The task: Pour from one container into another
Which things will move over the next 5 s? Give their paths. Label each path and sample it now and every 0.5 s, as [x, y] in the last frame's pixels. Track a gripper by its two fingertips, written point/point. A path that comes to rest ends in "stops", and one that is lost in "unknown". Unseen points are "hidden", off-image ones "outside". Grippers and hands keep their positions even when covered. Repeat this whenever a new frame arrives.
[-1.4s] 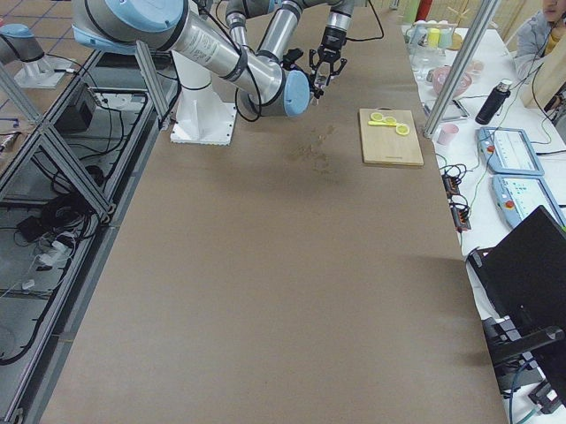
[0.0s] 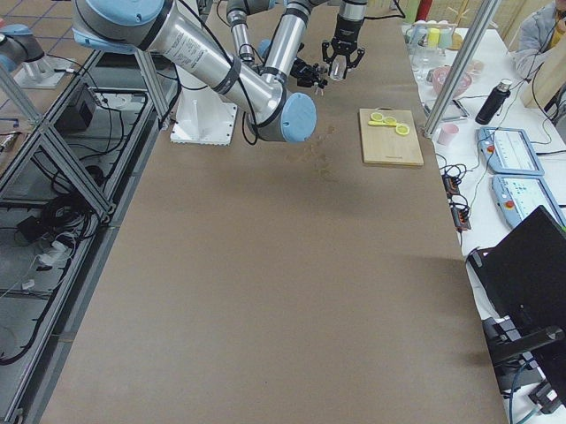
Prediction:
clear glass cup: [337, 68] [343, 74] [348, 80] [354, 89] [359, 100] [363, 106] hidden hidden hidden hidden hidden
metal jigger: [319, 82] [321, 76] [323, 69] [326, 65] [328, 61] [332, 58] [339, 57] [345, 56] stops
robot's left gripper: [327, 84]/[324, 87] [333, 76]/[331, 79] [331, 68]/[328, 71] [332, 64]/[329, 67] [334, 61]/[332, 64] [338, 60]/[336, 63] [347, 56]/[345, 59] [352, 56]/[351, 59] [354, 56]/[354, 58] stops
robot's right gripper: [329, 75]/[342, 78] [335, 79]/[349, 81] [341, 86]/[354, 89] [345, 99]/[358, 103] [350, 105]/[363, 110] [358, 108]/[371, 113] [359, 118]/[372, 123] [354, 140]/[367, 145] [349, 163]/[362, 168] [340, 184]/[352, 188] [335, 189]/[346, 193]

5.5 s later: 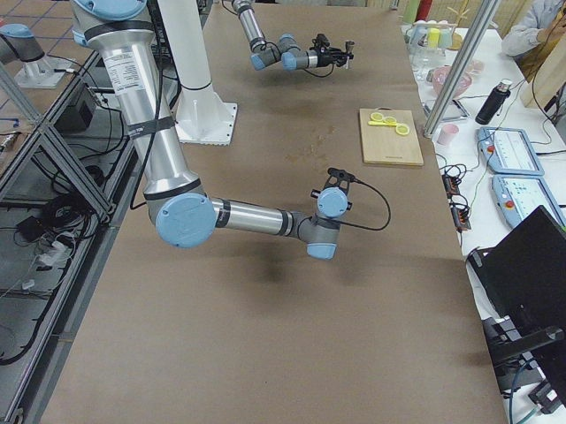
metal jigger: [348, 55] [346, 57] [345, 60] [344, 62] [343, 64] [343, 65] [342, 66] stops
robot's left gripper: [352, 53]/[354, 56] [351, 55]/[353, 57] [350, 57]/[352, 59] [348, 60]/[350, 62] [347, 63]/[349, 65] [346, 64]/[348, 66] [346, 64]/[348, 67] [345, 66]/[347, 69] [345, 66]/[348, 69] [341, 63]/[348, 73] [340, 62]/[348, 72]
robot's right gripper: [326, 196]/[338, 200] [321, 200]/[333, 204] [323, 201]/[335, 204] [320, 198]/[342, 204] [320, 197]/[343, 203] [323, 191]/[345, 197] [328, 186]/[351, 192] [337, 170]/[360, 178] [355, 147]/[379, 158] [374, 142]/[395, 158] [386, 158]/[402, 181]

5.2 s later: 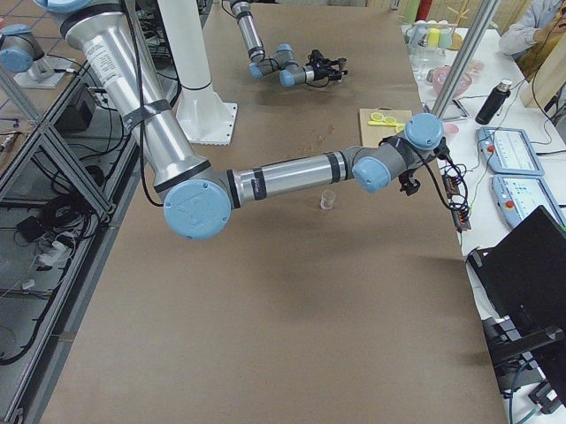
robot's left gripper: [340, 61]/[348, 70] [333, 60]/[339, 69] [328, 50]/[335, 60] [328, 40]/[334, 51] [333, 41]/[335, 57] [353, 40]/[349, 56] [370, 32]/[362, 44] [362, 19]/[356, 28] [343, 4]/[342, 11] outside/[322, 0] outside
robot's right gripper: [389, 168]/[403, 193] [395, 201]/[402, 228] [371, 243]/[373, 271] [320, 267]/[315, 297] [313, 271]/[307, 300] [314, 267]/[308, 297] [315, 266]/[310, 296] [313, 268]/[308, 297] [313, 270]/[306, 299] stops

